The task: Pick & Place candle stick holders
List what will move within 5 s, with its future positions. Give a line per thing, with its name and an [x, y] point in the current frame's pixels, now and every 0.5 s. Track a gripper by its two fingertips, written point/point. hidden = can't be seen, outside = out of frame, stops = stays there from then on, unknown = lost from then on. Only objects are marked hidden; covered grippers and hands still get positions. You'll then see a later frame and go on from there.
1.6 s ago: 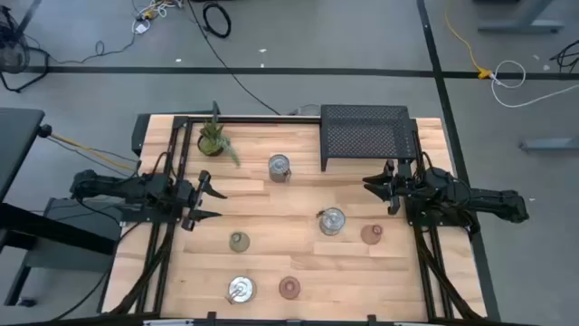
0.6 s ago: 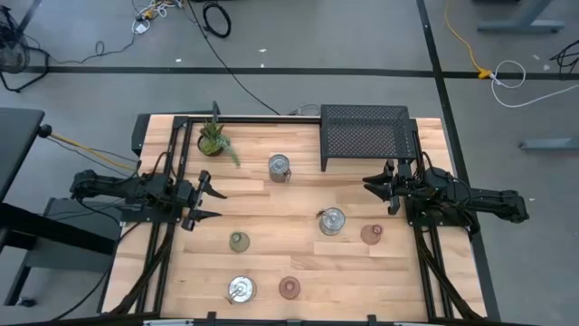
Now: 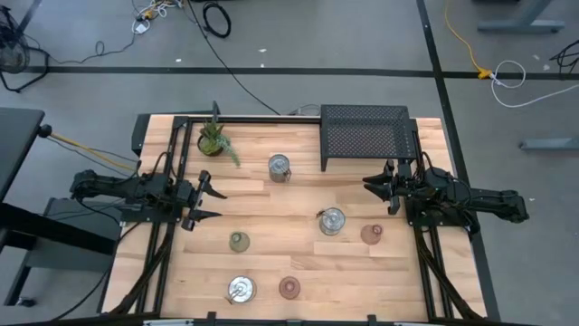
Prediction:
robot's left gripper: [227, 199]/[222, 215] [227, 194]/[224, 210] [228, 189]/[225, 204] stops
robot's right gripper: [363, 185]/[363, 180] [369, 175]/[369, 169] [376, 184]/[373, 179] [362, 206]/[359, 201] [375, 242]/[378, 237] [386, 243]/[390, 239] [383, 240]/[392, 231] [375, 239]/[389, 227] [366, 236]/[379, 224] [368, 234]/[378, 225] [369, 230]/[375, 224]

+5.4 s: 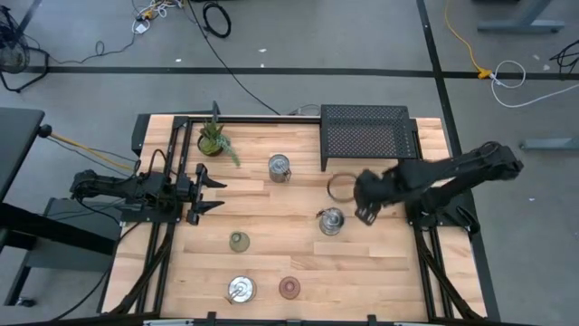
pink glass candle holder: hidden hidden [378, 120] [392, 113] stops
robot's right gripper: [365, 202]/[371, 194] [369, 144]/[377, 139] [383, 119]/[392, 116] [391, 108]/[401, 105] [387, 110]/[396, 108] [390, 110]/[398, 108] [390, 111]/[400, 108] [391, 110]/[401, 107] [390, 104]/[403, 101] [390, 101]/[402, 98] [363, 94]/[372, 92]

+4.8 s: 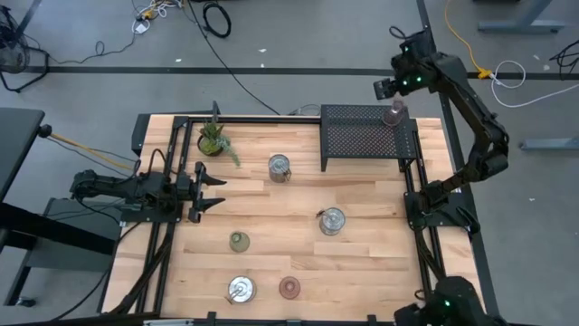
silver metal candle holder: [331, 221] [331, 221] [331, 221] [331, 221] [331, 221] [331, 221] [331, 221] [331, 221] [337, 206] [349, 183] [381, 150]
robot's left gripper: [227, 183]/[226, 198] [226, 175]/[226, 190] [228, 189]/[226, 204] [230, 211]/[226, 223] [233, 213]/[230, 225] [235, 203]/[233, 216] stops
robot's right gripper: [380, 92]/[391, 89] [338, 131]/[341, 127] [331, 188]/[336, 177] [336, 208]/[342, 196] [341, 213]/[348, 203] [342, 213]/[351, 206] [339, 213]/[347, 206] [342, 210]/[343, 210] [344, 201]/[344, 201] [361, 164]/[361, 164] [400, 141]/[400, 141]

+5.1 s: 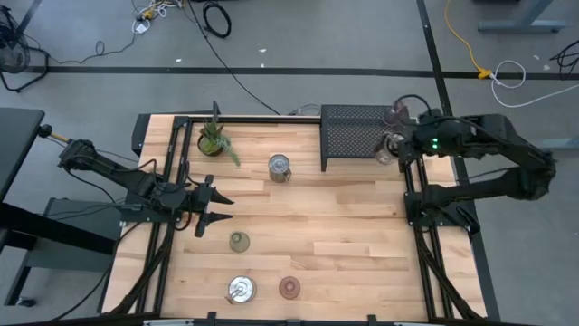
silver metal candle holder: [388, 149] [404, 147] [405, 137] [401, 136] stops
robot's left gripper: [235, 204]/[233, 216] [235, 203]/[233, 216] [235, 203]/[233, 216] [234, 203]/[233, 216] [234, 203]/[233, 216] [234, 203]/[233, 216] [234, 203]/[233, 216] [234, 203]/[233, 216] [234, 202]/[233, 215] [234, 203]/[233, 215] [230, 221]/[227, 233]
robot's right gripper: [407, 141]/[407, 141] [419, 140]/[419, 140] [419, 130]/[419, 130] [413, 128]/[413, 128] [411, 130]/[411, 130] [412, 129]/[412, 129] [412, 127]/[416, 126] [412, 121]/[418, 120] [367, 160]/[368, 159] [336, 233]/[336, 232] [330, 255]/[330, 255]

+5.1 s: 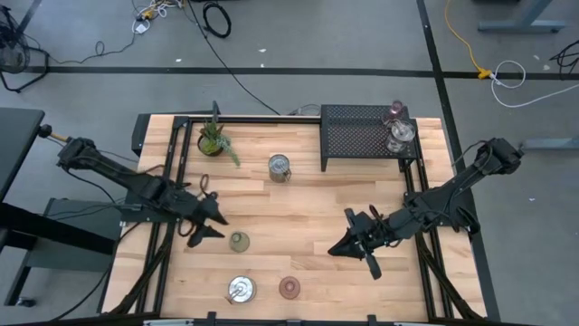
green glass candle holder: [239, 241] [239, 241] [244, 235] [249, 228] [265, 202] [299, 157] [336, 128] [351, 116] [349, 116] [346, 118] [344, 119]
robot's left gripper: [229, 226]/[225, 238] [232, 228]/[229, 244] [243, 231]/[240, 247] [249, 231]/[248, 239] [274, 200]/[274, 208] [304, 142]/[304, 150] [351, 116]/[351, 124] [357, 103]/[359, 109] [356, 108]/[357, 114] [353, 111]/[354, 118] [349, 108]/[350, 115]
robot's right gripper: [329, 254]/[329, 254] [328, 251]/[328, 250] [327, 248]/[327, 247] [327, 245]/[326, 245] [326, 241]/[326, 241] [333, 219]/[333, 218] [335, 218]/[335, 218] [335, 219]/[335, 218] [334, 217]/[334, 216] [347, 161]/[349, 157] [349, 138]/[360, 129]

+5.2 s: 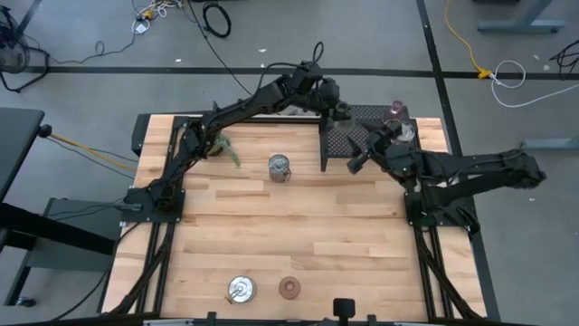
green glass candle holder: [344, 119] [345, 120] [344, 118] [344, 117] [345, 117] [352, 115] [362, 115] [372, 116] hidden hidden hidden
robot's left gripper: [350, 110]/[350, 117] [352, 113]/[351, 120] [352, 112]/[352, 119] [352, 112]/[351, 120] [351, 112]/[351, 119] [350, 108]/[350, 118] [340, 96]/[342, 104] stops
robot's right gripper: [347, 135]/[361, 123] [342, 127]/[358, 115] [335, 119]/[351, 108] [334, 116]/[349, 107] [334, 117]/[349, 107] [346, 115]/[361, 107] [361, 120]/[376, 115] [364, 110]/[378, 106] [363, 103]/[376, 100] [359, 105]/[372, 102] [359, 105]/[372, 102]

